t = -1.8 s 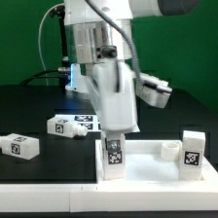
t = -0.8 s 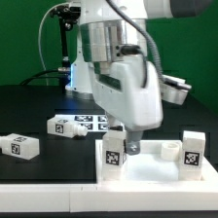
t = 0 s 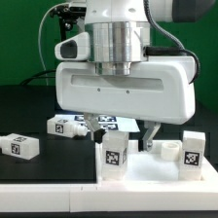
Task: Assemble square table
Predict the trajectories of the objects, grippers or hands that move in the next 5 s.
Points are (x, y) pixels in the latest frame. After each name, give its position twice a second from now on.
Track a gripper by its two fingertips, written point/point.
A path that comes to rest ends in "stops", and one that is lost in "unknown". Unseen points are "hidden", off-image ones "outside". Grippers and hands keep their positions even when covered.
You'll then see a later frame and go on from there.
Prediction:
white tagged table leg: (115, 157) (115, 157) (115, 157) (114, 157) (114, 157) (114, 157) (115, 157) (113, 156) (110, 155) stops
white tagged table leg: (192, 157) (192, 157) (192, 157) (191, 156) (191, 156) (191, 156) (191, 156) (190, 157) (187, 157) stops
white square tabletop: (150, 166) (150, 166) (150, 166) (149, 166) (149, 166) (149, 166) (149, 166) (148, 165) (147, 164) stops
gripper: (102, 143)/(140, 149) (113, 144)/(126, 149) (119, 144)/(120, 151) (123, 140)/(123, 150) (125, 123)/(131, 135) (113, 133)/(133, 144) (101, 139)/(142, 145) (100, 144)/(138, 147) (102, 142)/(121, 146) (101, 142)/(120, 145) (97, 129)/(140, 135)

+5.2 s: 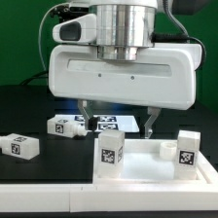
white tagged table leg: (111, 155) (111, 155) (111, 155) (111, 155) (111, 155) (111, 155) (111, 155) (113, 153) (114, 152) (124, 146) (139, 137)
white tagged table leg: (187, 156) (187, 156) (187, 156) (187, 156) (187, 156) (187, 156) (188, 155) (188, 153) (188, 152) (185, 144) (179, 132)
white square tabletop: (146, 165) (146, 165) (146, 165) (146, 165) (146, 165) (146, 165) (147, 164) (147, 163) (147, 161) (143, 157) (135, 151)
gripper: (95, 131)/(139, 136) (99, 128)/(141, 135) (112, 120)/(148, 127) (124, 121)/(148, 131) (125, 122)/(147, 131) (130, 125)/(141, 136) (133, 138)/(140, 150) (135, 143)/(139, 151) (136, 147)/(137, 148) (134, 146)/(135, 147) (108, 136)/(109, 137)

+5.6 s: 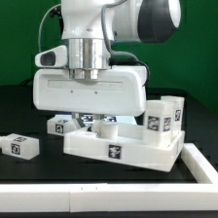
white tagged table leg: (158, 125) (167, 121) (167, 115) (154, 113) (144, 112) (142, 111) hidden hidden hidden hidden hidden
white tagged table leg: (172, 118) (149, 114) (122, 109) (97, 107) (84, 107) (85, 110) (93, 114) (96, 118) (103, 122) (110, 126) (110, 125)
white square tabletop: (127, 143) (129, 139) (124, 137) (113, 137) (110, 140) (120, 145) (131, 150) (136, 153) (143, 158) (150, 162) (149, 161)
gripper: (86, 138)/(89, 138) (88, 139)/(90, 139) (86, 139)/(88, 139) (101, 152)/(102, 151) (114, 156)/(114, 155) (120, 160)/(120, 158) (130, 167)/(129, 166) (140, 171)/(140, 170) (149, 181)/(149, 180) (153, 182)/(152, 180) (152, 179)/(152, 177)

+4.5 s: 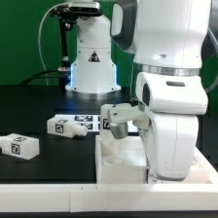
white tagged table leg: (110, 126) (110, 125) (110, 124) (109, 125) (108, 126) (108, 128) (108, 130) stops
gripper: (153, 182)/(152, 180) (152, 179)/(152, 177) (152, 178)/(152, 177) (152, 177)/(152, 175) (148, 178)/(148, 177) (150, 167)/(147, 153) (140, 160)/(147, 146) (82, 126)/(107, 118) (63, 128)/(89, 118) (39, 121)/(70, 113) (17, 127)/(43, 118)

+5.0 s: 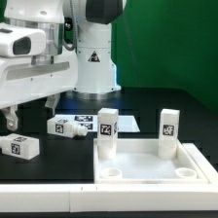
white tagged table leg: (19, 146) (19, 146) (20, 145) (16, 140) (7, 133) (10, 130) (13, 127) (16, 127) (22, 127) stops
gripper: (17, 127)/(43, 118) (14, 133)/(40, 123) (12, 151)/(37, 139) (17, 147)/(27, 142) (0, 136)/(14, 135) outside/(13, 130) (0, 131)/(23, 129) (11, 133)/(41, 130) (14, 133)/(44, 129) (4, 126)/(35, 125) (11, 124)/(42, 125)

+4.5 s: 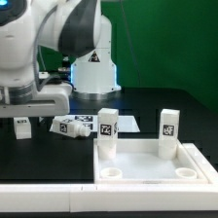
white tagged table leg: (22, 127) (22, 127) (22, 127) (22, 127) (22, 127) (22, 127) (22, 127) (22, 117) (23, 104) (18, 98) (22, 94)
gripper: (4, 126)/(35, 125) (11, 124)/(42, 125) outside/(31, 122) (11, 118)/(42, 120) (8, 121)/(39, 118) (6, 124)/(37, 121) (12, 126)/(32, 125) (11, 109)/(25, 108) (15, 108)/(30, 107) (10, 95)/(27, 93) (28, 81)/(47, 80)

